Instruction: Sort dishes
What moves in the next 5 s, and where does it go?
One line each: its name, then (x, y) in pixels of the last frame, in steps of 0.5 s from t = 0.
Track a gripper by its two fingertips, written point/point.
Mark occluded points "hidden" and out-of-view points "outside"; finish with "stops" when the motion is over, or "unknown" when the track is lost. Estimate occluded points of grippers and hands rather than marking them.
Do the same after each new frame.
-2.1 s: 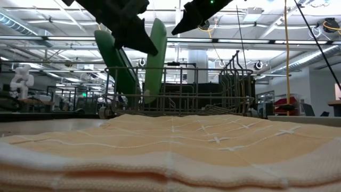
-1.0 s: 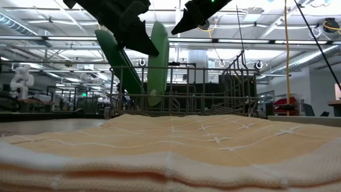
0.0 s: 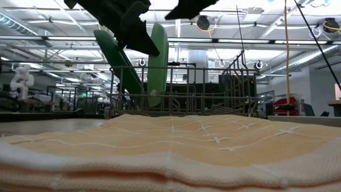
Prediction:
robot's left gripper: (158, 55)/(159, 54) (158, 55)/(159, 54) (158, 54)/(159, 53) (160, 51)/(161, 50) (161, 48)/(164, 44) (165, 40)/(168, 36) (166, 38)/(169, 34) (164, 33)/(167, 28) (160, 6)/(163, 0) outside outside
robot's right gripper: (165, 17)/(166, 17) (159, 16)/(160, 16) (158, 14)/(160, 14) (157, 18)/(158, 17) (157, 19)/(159, 19) (158, 22)/(159, 21) (158, 23)/(160, 23) (159, 24)/(160, 24) (159, 25)/(160, 25) (158, 24)/(159, 24) (157, 21)/(158, 21)

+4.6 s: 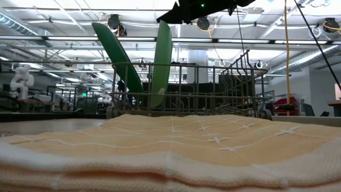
light green plate: (161, 64) (161, 64) (161, 64) (158, 67) stops
robot's left gripper: outside outside (92, 8)/(94, 4) (93, 15)/(94, 14) (99, 20)/(100, 19) (107, 24)/(107, 23) (108, 22)/(109, 21) (97, 9)/(98, 5) (87, 20)/(93, 8) (91, 26)/(97, 15) (90, 32)/(96, 20)
robot's right gripper: (157, 23)/(158, 23) (157, 21)/(158, 21) (157, 21)/(158, 21) (152, 21)/(153, 21) (147, 18)/(148, 18) (144, 10)/(146, 10) (144, 11)/(146, 10) (145, 14)/(146, 13) (145, 14)/(146, 13) (144, 6)/(146, 4) (147, 2)/(149, 1)

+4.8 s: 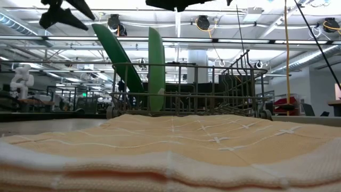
dark green plate: (120, 65) (122, 64) (124, 64) (125, 63) (125, 63) (125, 62) (127, 60) (128, 58) (131, 63) (131, 64) (127, 67)
light green plate: (157, 69) (157, 69) (157, 69) (157, 69) (157, 69) (154, 69) (148, 71) (142, 72) (144, 73) stops
wire dish rack: (188, 90) (188, 90) (188, 90) (188, 90) (188, 90) (184, 90) (175, 90) (166, 90) (170, 90) stops
robot's left gripper: (89, 31)/(95, 21) (91, 34)/(95, 21) (99, 30)/(103, 17) (106, 25)/(109, 13) (114, 31)/(118, 19) (121, 34)/(123, 29) (124, 18)/(125, 17) (130, 30)/(130, 29) (133, 42)/(135, 39) (132, 44)/(135, 38) (124, 29)/(126, 22)
robot's right gripper: (147, 1)/outside (148, 3)/(149, 2) (148, 3)/(149, 3) (152, 19)/(153, 18) (150, 15)/(152, 13) (150, 12)/(151, 11) stops

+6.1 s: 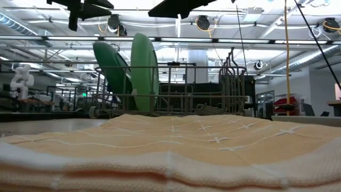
light green plate: (145, 73) (145, 73) (145, 73) (145, 73) (145, 73) (145, 73) (132, 78) stops
robot's left gripper: (112, 13)/(114, 6) (113, 16)/(116, 10) (116, 8)/(118, 1) (121, 2)/outside outside (154, 21)/(157, 19) (129, 43)/(132, 44) (129, 18)/(132, 16) (83, 16)/(79, 9) (25, 68)/(11, 64) (3, 102)/outside
robot's right gripper: (150, 12)/(151, 11) (156, 24)/(158, 22) (157, 43)/(160, 42) (143, 31)/(146, 30) (142, 3)/(146, 1) outside outside outside (174, 1)/(174, 0) outside outside

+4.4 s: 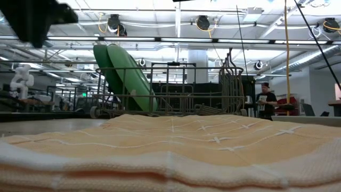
teal plate: hidden hidden hidden hidden (11, 106) (26, 58) (103, 12) (170, 8) (180, 14) (170, 25) (162, 37)
robot's left gripper: (37, 50)/(26, 44) (14, 88)/outside (5, 112)/outside outside outside (59, 46)/(59, 46) outside outside outside outside (179, 26)/(179, 26)
robot's right gripper: outside outside outside outside outside outside outside outside (214, 1)/(210, 3) (188, 8)/(187, 11) (171, 37)/(173, 36)

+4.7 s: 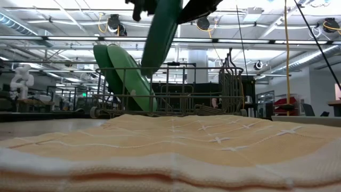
teal plate: (162, 31) (163, 42) (164, 53) (165, 64) (161, 67) (158, 69) (156, 70) (154, 72) (152, 74) (148, 76) (142, 79)
robot's left gripper: (173, 12)/(173, 12) (183, 20)/(183, 20) (178, 28)/(178, 28) (171, 45)/(171, 46) (169, 48)/(169, 48) (162, 52)/(162, 54) (155, 46)/(153, 54) (158, 41)/(154, 50) (156, 39)/(151, 48) (144, 37)/(139, 46) (135, 17)/(134, 26)
robot's right gripper: (176, 20)/(177, 22) (171, 34)/(174, 34) (176, 41)/(178, 40) (177, 44)/(180, 44) (171, 53)/(173, 52) (167, 54)/(169, 53) (167, 58)/(169, 56) stops

